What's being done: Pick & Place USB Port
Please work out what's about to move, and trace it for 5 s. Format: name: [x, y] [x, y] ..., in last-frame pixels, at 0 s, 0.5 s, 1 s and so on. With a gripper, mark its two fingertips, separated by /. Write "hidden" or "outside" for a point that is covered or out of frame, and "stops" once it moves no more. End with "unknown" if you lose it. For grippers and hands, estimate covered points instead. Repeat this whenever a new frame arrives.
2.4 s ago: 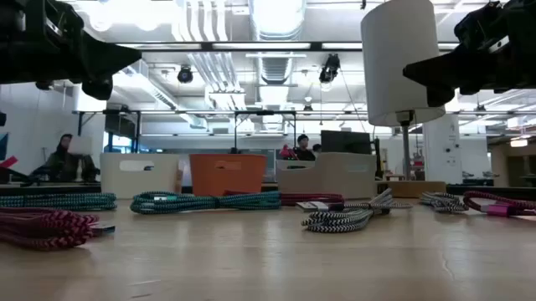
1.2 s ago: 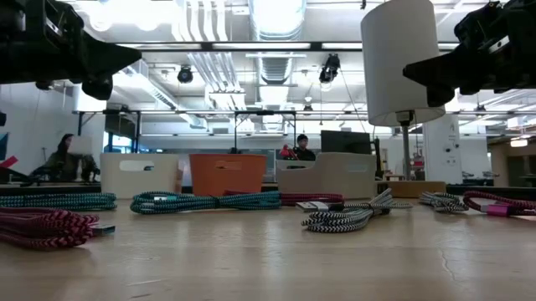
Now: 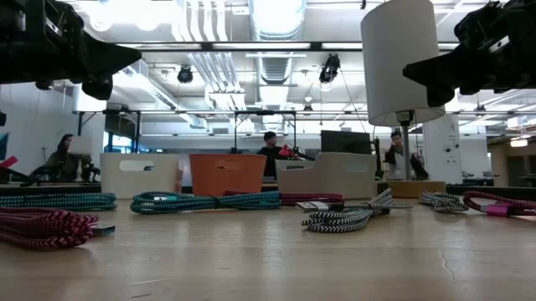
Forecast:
robot's left gripper: [141, 65]/[141, 65] [141, 65]/[141, 65] [141, 65]/[141, 65] [141, 65]/[141, 65] [142, 64]/[142, 63] [149, 43]/[144, 32] [157, 48]/[153, 38] [157, 43]/[154, 32] [160, 63]/[158, 53] [170, 82]/[169, 76] [172, 86]/[171, 81]
robot's right gripper: [403, 72]/[402, 73] [403, 71]/[402, 73] [403, 72]/[402, 73] [403, 72]/[402, 73] [403, 70]/[402, 71] [398, 51]/[398, 54] [392, 27]/[391, 31] [371, 83]/[372, 91] [436, 156]/[445, 156] [435, 191]/[445, 189] [428, 196]/[440, 195]

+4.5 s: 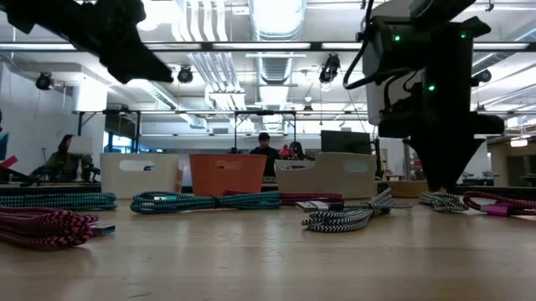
black-and-white braided USB cable: [443, 201] [447, 201] [448, 199] [384, 137] hidden hidden hidden hidden hidden hidden hidden
pink braided USB cable: [505, 205] [505, 205] [526, 204] [532, 203] stops
robot's right gripper: [435, 191]/[445, 189] [428, 196]/[440, 195] [426, 204]/[430, 202] [355, 139]/[355, 139] [308, 86]/[308, 86] [312, 136]/[312, 136] [315, 166]/[315, 165] [304, 153]/[309, 150] [303, 107]/[308, 106] [346, 76]/[336, 85] [372, 158]/[350, 163]

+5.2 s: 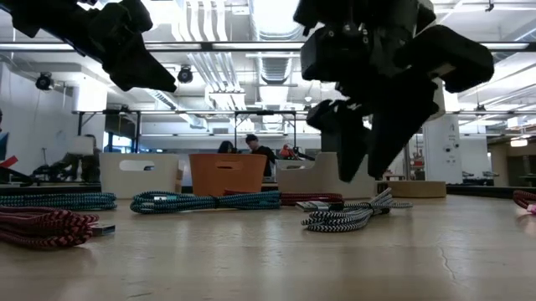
black-and-white braided USB cable: [355, 213] [353, 214] [335, 172] [332, 146] [329, 120] hidden hidden hidden hidden hidden hidden
robot's left gripper: [173, 86]/[173, 80] [173, 87]/[173, 80] [173, 89]/[172, 83] [172, 90]/[172, 84] [173, 89]/[173, 82] [174, 88]/[173, 82] [174, 88]/[173, 82] [174, 88]/[173, 82] [168, 63]/[159, 50] [132, 60]/[111, 41] [39, 99]/outside
robot's right gripper: [374, 178]/[348, 182] [380, 225]/[354, 224] [352, 168]/[352, 168] [313, 72]/[313, 73] [323, 103]/[324, 102] [315, 152]/[316, 152] [318, 163]/[319, 163] [318, 164]/[322, 163] [314, 149]/[320, 148] [313, 132]/[319, 132] [312, 134]/[319, 134]

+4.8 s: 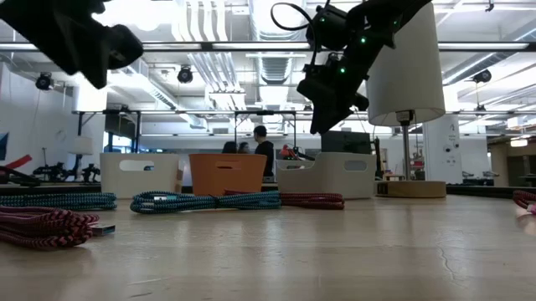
black-and-white braided USB cable: hidden hidden hidden hidden [10, 105] [92, 82] [191, 68] [231, 47] [241, 33] stops
robot's left gripper: [97, 82]/[72, 69] outside outside outside outside [96, 81]/[92, 80] [187, 91]/[187, 91] [235, 51]/[235, 51] [240, 42]/[241, 41] stops
robot's right gripper: [313, 134]/[319, 134] [313, 134]/[319, 134] [312, 134]/[319, 133] [313, 133]/[319, 133] [312, 133]/[318, 133] [299, 125]/[304, 126] [290, 87]/[290, 92] [263, 33]/[261, 42] [253, 4]/[250, 15] [252, 3]/[250, 12] [251, 8]/[250, 10]

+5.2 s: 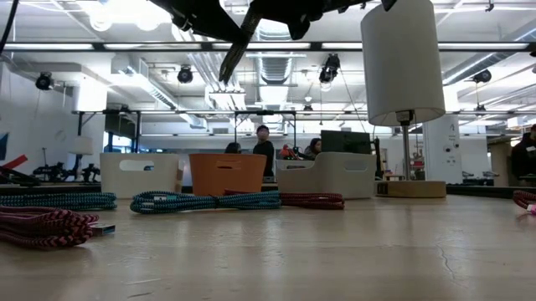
black-and-white braided USB cable: [244, 34] [249, 45] [296, 90] [318, 128] [324, 149] hidden hidden hidden hidden hidden hidden
robot's left gripper: [243, 41]/[244, 41] [242, 42]/[245, 41] [242, 42]/[246, 41] [242, 43]/[246, 41] [242, 43]/[246, 41] [242, 43]/[246, 41] [242, 43]/[246, 41] [237, 48]/[241, 47] [207, 44]/[210, 41] [171, 61]/[170, 56] [173, 91]/[173, 87]
robot's right gripper: [251, 8]/[250, 9] [255, 21]/[255, 22] [294, 84]/[295, 84] [314, 112]/[315, 112] [320, 140]/[321, 140] [318, 138]/[322, 140] [316, 138]/[322, 139] [298, 108]/[303, 110] [311, 94]/[313, 98] [318, 97]/[319, 102] [308, 135]/[309, 139]

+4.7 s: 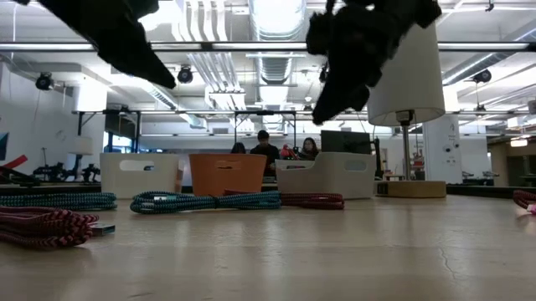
dark red braided USB cable: [284, 200] [284, 200] [266, 186] [245, 170] [234, 127] [233, 119] [227, 150] hidden hidden hidden hidden
robot's left gripper: [174, 84]/[173, 80] [177, 87]/[177, 82] [178, 84]/[179, 79] [178, 84]/[179, 79] [181, 81]/[182, 75] [185, 76]/[186, 69] [185, 75]/[186, 68] [185, 75]/[186, 68] [184, 75]/[184, 67] [157, 91]/[146, 76] [85, 114]/[47, 96]
robot's right gripper: [315, 118]/[315, 123] [311, 165]/[312, 169] [303, 208]/[304, 208] [285, 194]/[285, 194] [255, 129]/[256, 129] [247, 115]/[248, 115] [234, 157]/[236, 157] [229, 158]/[235, 159] [218, 133]/[225, 135] [237, 106]/[244, 109] [270, 81]/[275, 86]

